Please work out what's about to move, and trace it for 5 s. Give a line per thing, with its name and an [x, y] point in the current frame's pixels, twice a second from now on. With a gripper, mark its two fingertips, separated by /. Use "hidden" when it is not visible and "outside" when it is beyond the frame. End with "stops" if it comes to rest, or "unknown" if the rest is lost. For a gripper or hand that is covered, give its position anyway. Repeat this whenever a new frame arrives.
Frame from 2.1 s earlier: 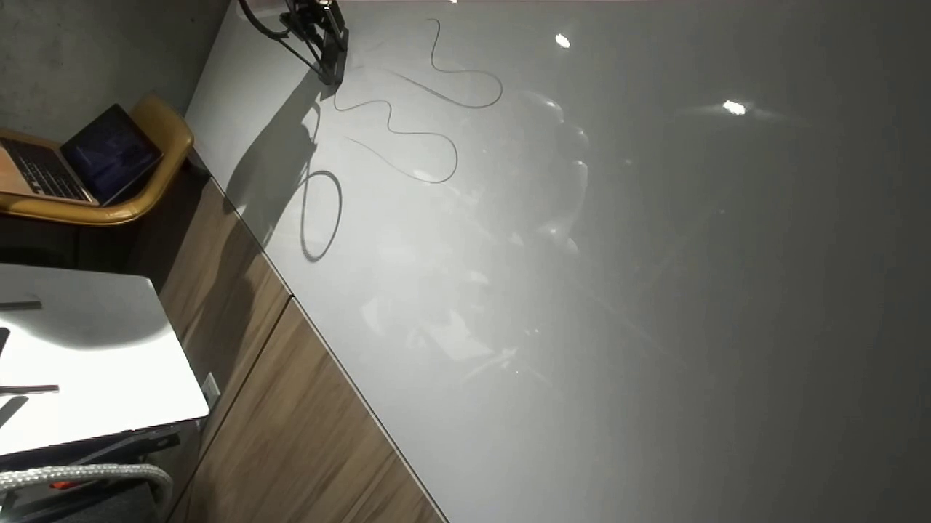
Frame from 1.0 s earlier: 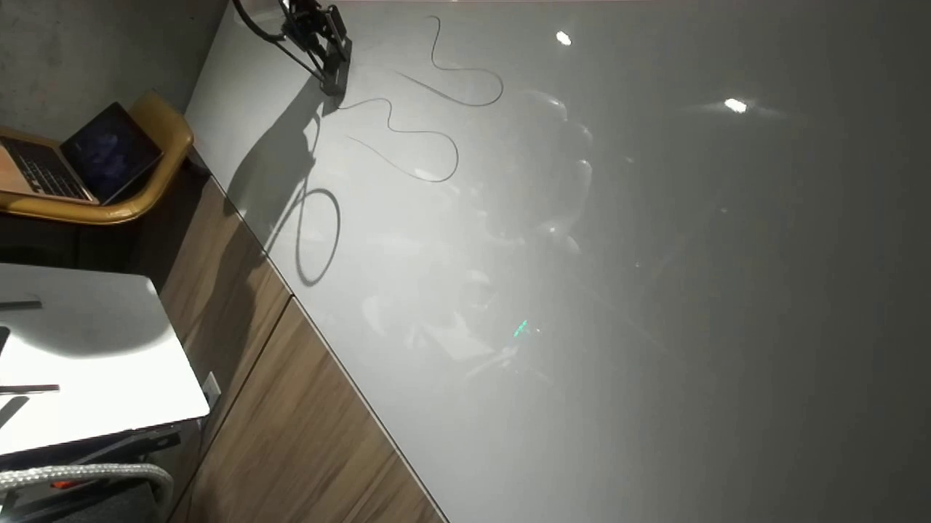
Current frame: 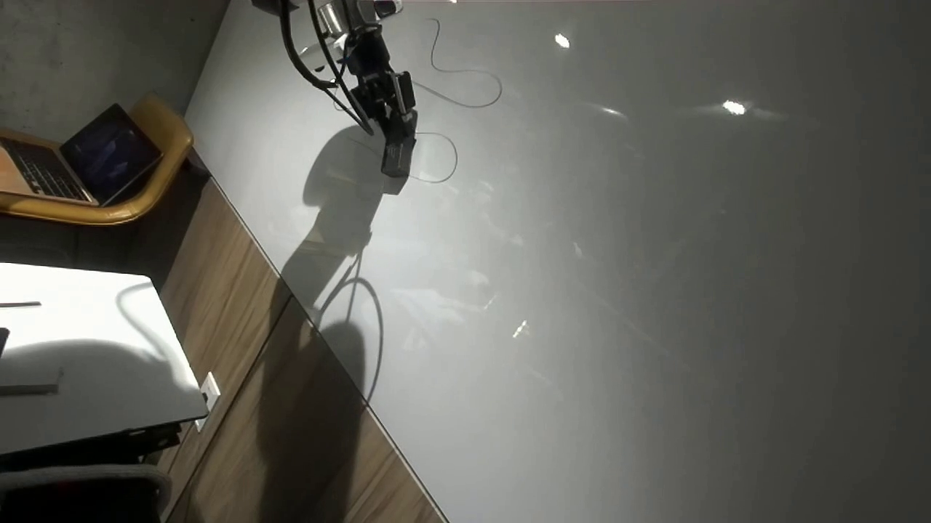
black whiteboard eraser: [399, 144] [459, 81] [535, 20] [519, 50] [496, 73] [428, 58] [394, 34] [379, 33] [359, 47] [350, 61] [370, 72]
gripper: [410, 134]/[393, 137] [465, 65]/[445, 72] outside [595, 32]/[564, 38] [510, 68]/[485, 70] [440, 51]/[419, 51] [402, 15]/[383, 17] [397, 17]/[378, 21] [363, 42]/[344, 45] [360, 49]/[341, 52] [379, 64]/[360, 69]

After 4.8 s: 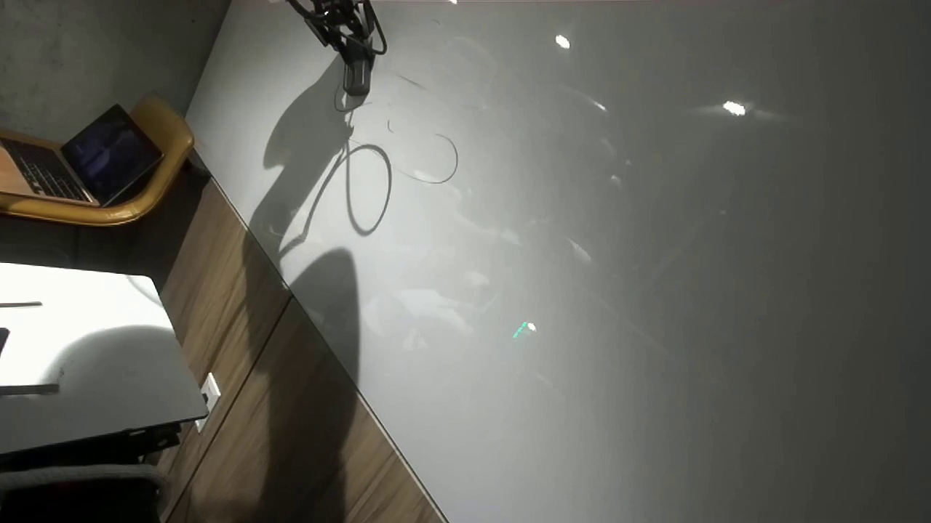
black whiteboard eraser: [358, 67] [389, 80] [421, 94] [468, 125] [518, 158] [468, 140] [410, 126] [373, 98] [355, 89] [340, 85] [332, 90]
gripper: [370, 58]/[351, 61] [395, 70]/[376, 77] [432, 83]/[412, 90] [502, 118]/[480, 126] [561, 165]/[534, 167] [480, 129]/[459, 127] [421, 123]/[402, 119] [383, 93]/[365, 89] [364, 79]/[348, 77] [346, 74]/[329, 75] [343, 77]/[325, 76]

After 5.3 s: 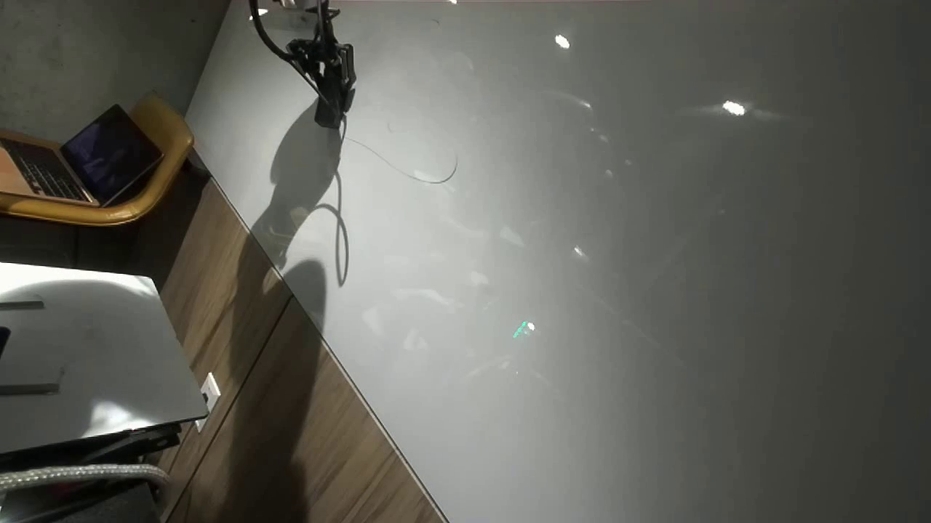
black whiteboard eraser: [333, 99] [351, 138] [397, 161] [441, 186] [457, 168] [465, 155] [451, 156] [431, 152] [411, 145] [387, 133] [359, 116]
gripper: [345, 94]/[325, 91] [361, 136]/[340, 134] [410, 155]/[388, 156] [456, 178]/[434, 181] [467, 160]/[445, 166] [477, 140]/[455, 149] [464, 141]/[444, 151] [445, 147]/[426, 155] [423, 140]/[406, 148] [397, 123]/[381, 129] [370, 104]/[356, 106]

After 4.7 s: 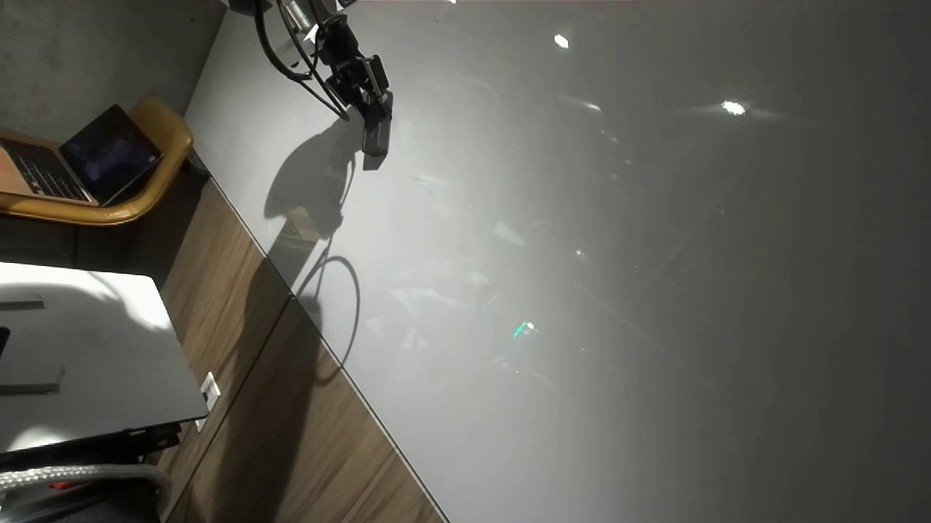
black whiteboard eraser: [377, 125] [350, 111] [327, 98] [319, 88] [336, 90] [342, 110] [294, 156] [246, 233] [182, 259] [152, 282] [136, 299]
gripper: [388, 115]/[372, 120] [362, 101]/[349, 101] [333, 93]/[320, 91] [328, 80]/[314, 78] [345, 79]/[331, 78] [373, 106]/[358, 106] [301, 145]/[288, 139] [268, 231]/[254, 218] [206, 260]/[191, 242] [165, 291]/[150, 272] [165, 299]/[152, 279]

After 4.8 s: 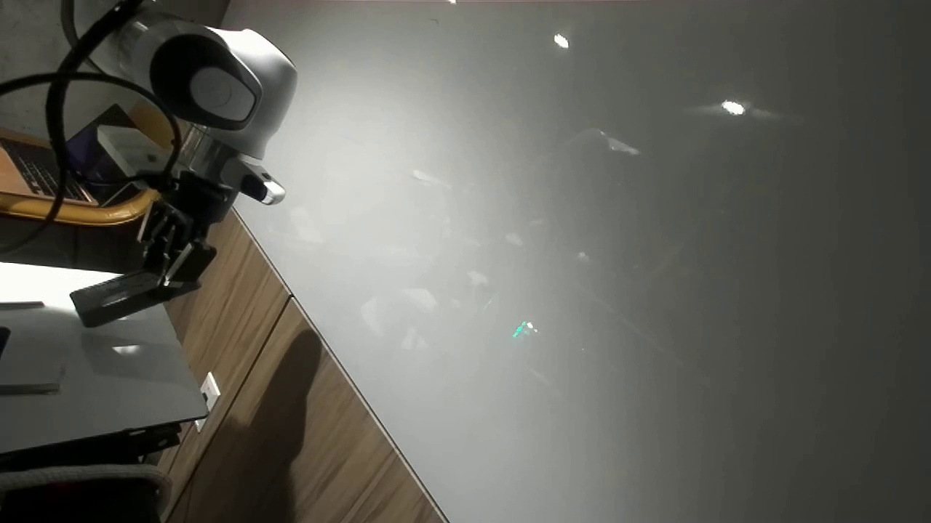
black whiteboard eraser: [134, 296] [139, 303] [144, 309] [145, 316] [147, 326] [153, 335] stops
gripper: [159, 298]/[146, 279] [171, 305]/[159, 286] [175, 313]/[164, 293] [167, 320]/[156, 300] [164, 325]/[153, 304] [171, 328]/[153, 293] [172, 329]/[154, 295] [159, 339]/[138, 310] [159, 337]/[137, 311] [159, 337]/[138, 311] [164, 324]/[141, 300]

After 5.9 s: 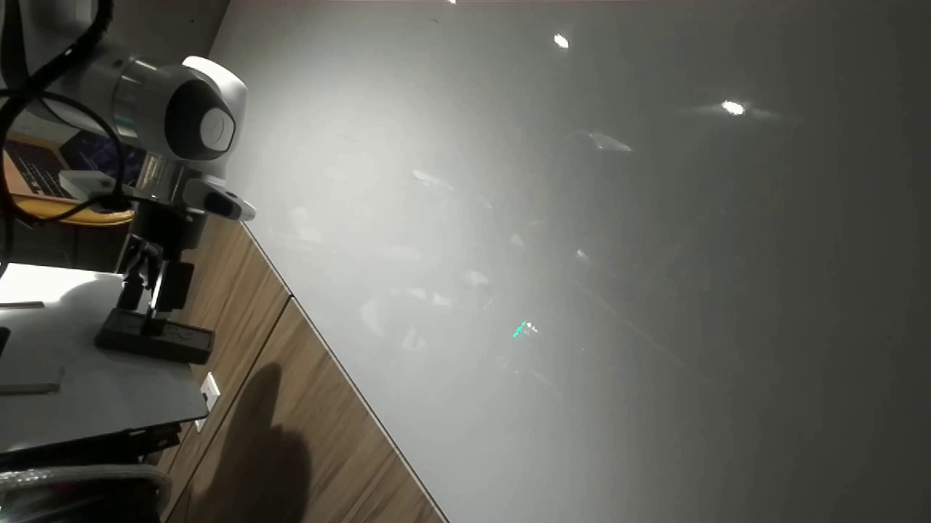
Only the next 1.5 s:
gripper: [150, 334]/[128, 310] [154, 345]/[136, 320] [156, 350]/[139, 324] [172, 333]/[154, 308]

